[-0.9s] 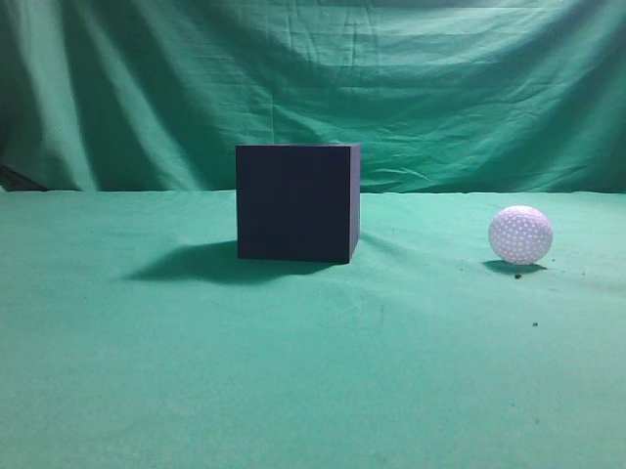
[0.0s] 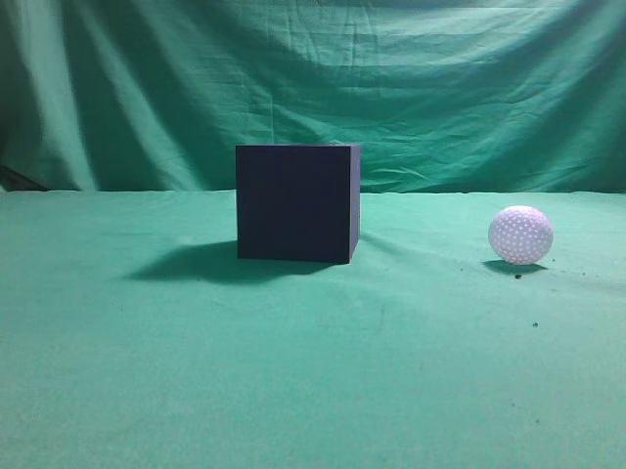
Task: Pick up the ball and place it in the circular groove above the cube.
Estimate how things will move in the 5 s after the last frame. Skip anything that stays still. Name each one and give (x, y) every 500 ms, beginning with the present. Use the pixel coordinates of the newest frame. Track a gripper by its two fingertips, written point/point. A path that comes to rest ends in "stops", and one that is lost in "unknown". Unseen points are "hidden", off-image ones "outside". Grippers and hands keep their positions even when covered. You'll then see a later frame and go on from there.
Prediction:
white dimpled ball: (520, 235) (520, 235) (520, 235) (520, 235) (520, 235) (523, 232) (523, 215) (446, 156) (367, 149) (303, 145) (303, 145)
robot's right gripper: outside outside outside outside (538, 155)/(567, 157) (484, 234)/(537, 231) (503, 243)/(537, 239) (358, 88)/(390, 91) (286, 131)/(319, 132) (270, 108)/(328, 112) outside

